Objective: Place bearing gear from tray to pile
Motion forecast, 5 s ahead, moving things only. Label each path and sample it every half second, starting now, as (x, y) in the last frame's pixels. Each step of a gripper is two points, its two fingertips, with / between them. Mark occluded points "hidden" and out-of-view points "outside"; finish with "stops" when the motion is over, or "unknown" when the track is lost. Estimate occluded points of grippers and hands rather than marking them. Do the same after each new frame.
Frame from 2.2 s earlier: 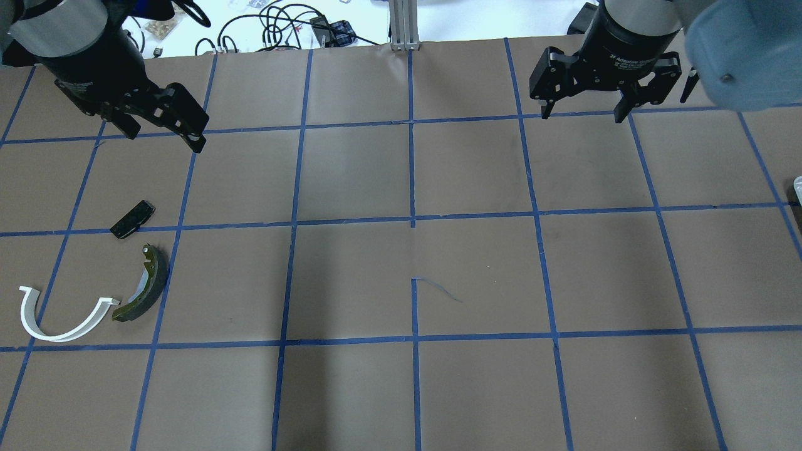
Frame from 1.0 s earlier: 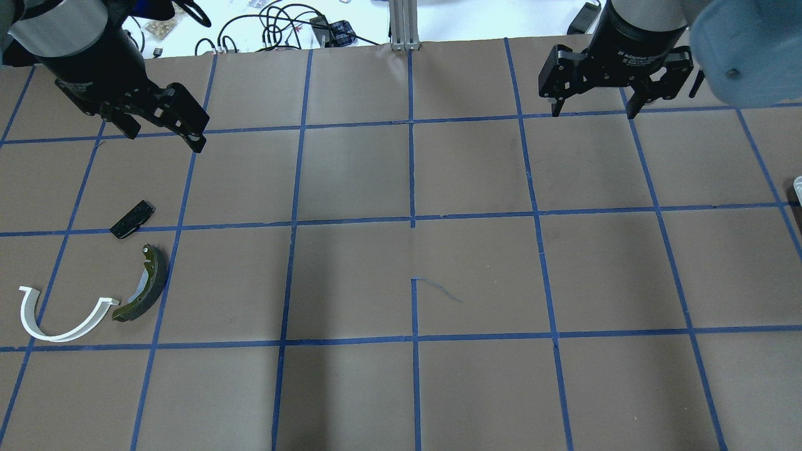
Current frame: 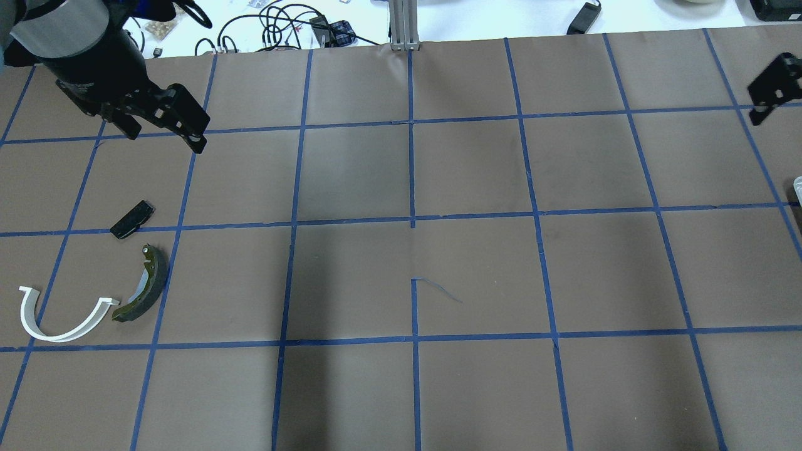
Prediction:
small black bearing gear: hidden hidden hidden hidden hidden hidden hidden (769, 189) (603, 186) (446, 194) (397, 208)
robot's right gripper: (761, 116)/outside outside outside outside outside outside outside outside (586, 177)/(593, 177) (436, 199)/(443, 201) (397, 210)/(411, 213)

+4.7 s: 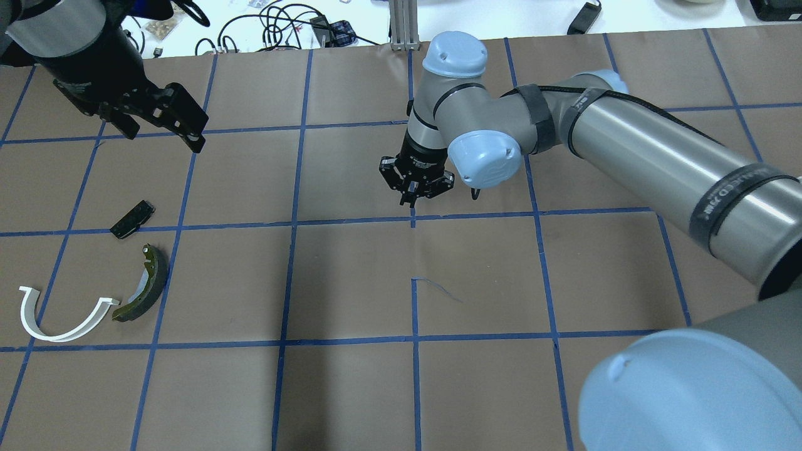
small black bearing gear: (407, 202) (391, 212) (390, 213) (390, 213) (390, 213) (390, 213) (389, 213) (388, 212) (388, 212) (365, 204) (267, 195)
robot's left gripper: (143, 131)/(203, 144) (143, 131)/(203, 144) (144, 128)/(204, 140) (193, 115)/(252, 122) (295, 136)/(347, 133) (349, 167)/(395, 164) (367, 197)/(409, 195) (368, 208)/(407, 207) (382, 211)/(394, 211) (366, 202)/(377, 202) (266, 191)/(276, 192)
robot's right gripper: (411, 205)/(417, 206) (394, 206)/(417, 212) (448, 155)/(493, 168) (605, 125)/(658, 129) (777, 153)/outside outside outside outside outside outside outside

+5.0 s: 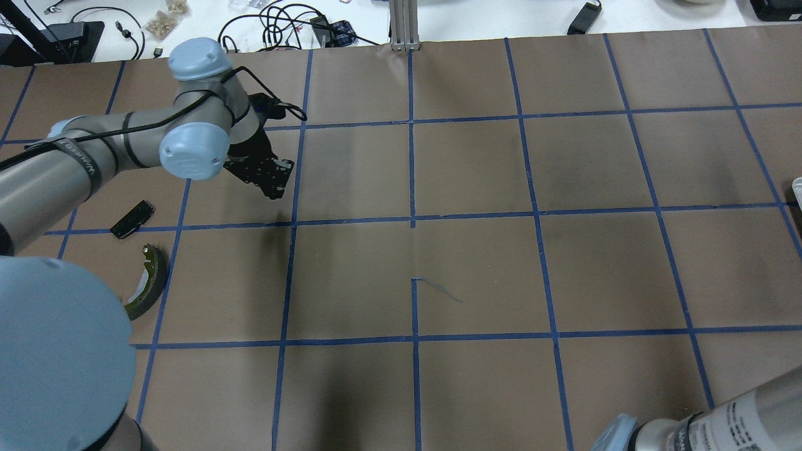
small black bearing gear: (274, 194) (188, 204) (172, 214) (165, 220) (165, 220) (165, 220) (165, 220) (165, 220) hidden hidden hidden
small black bearing gear: hidden (634, 154) (512, 170) (403, 187) (405, 197) (416, 211) (423, 218) stops
robot's left gripper: (274, 191)/(285, 192) (185, 197)/(195, 200) (162, 211)/(171, 214) (159, 203)/(179, 209) (158, 189)/(188, 197) (188, 181)/(221, 187) (244, 178)/(282, 181) (312, 181)/(354, 177) (369, 198)/(410, 182) (403, 211)/(438, 187) (410, 221)/(439, 200)
robot's right gripper: outside (652, 154)/(666, 154) (474, 163)/(486, 166) (402, 188)/(414, 192) (404, 197)/(416, 201) (401, 197)/(442, 204) (438, 128)/(488, 135) (523, 45)/(587, 50) (577, 89)/(651, 92) (581, 105)/(653, 110) (577, 88)/(649, 93)

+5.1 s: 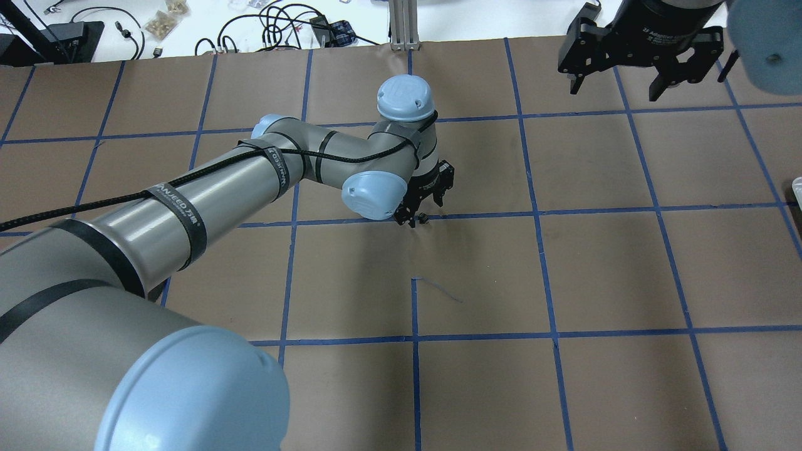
small black bearing gear: (424, 218) (424, 220) (424, 216) (366, 190) (281, 175) (235, 181) (195, 191) (156, 201) (145, 210) (147, 219) (148, 224)
robot's left gripper: (411, 222)/(438, 202) (421, 223)/(436, 213) (425, 218)/(431, 215) (368, 192)/(374, 190) (252, 175)/(258, 175) (186, 188)/(192, 189) (159, 196)/(164, 198) (149, 200)/(154, 201) (139, 203)/(145, 205) (119, 198)/(150, 206) (117, 175)/(155, 186)
robot's right gripper: (577, 90)/(649, 95) (571, 98)/(643, 106) (569, 104)/(642, 111) (567, 108)/(639, 114) (566, 113)/(638, 118) (566, 113)/(638, 119) (565, 116)/(636, 121) (568, 116)/(639, 121) (567, 116)/(638, 120) stops

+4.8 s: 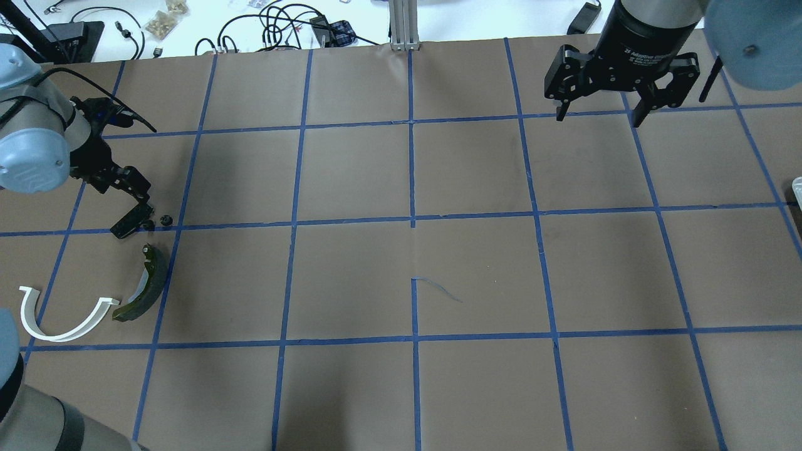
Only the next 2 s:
robot's left gripper: (112, 187)/(149, 197) (146, 144)/(188, 155) (204, 115)/(259, 122) (187, 123)/(250, 129) (175, 136)/(237, 135)

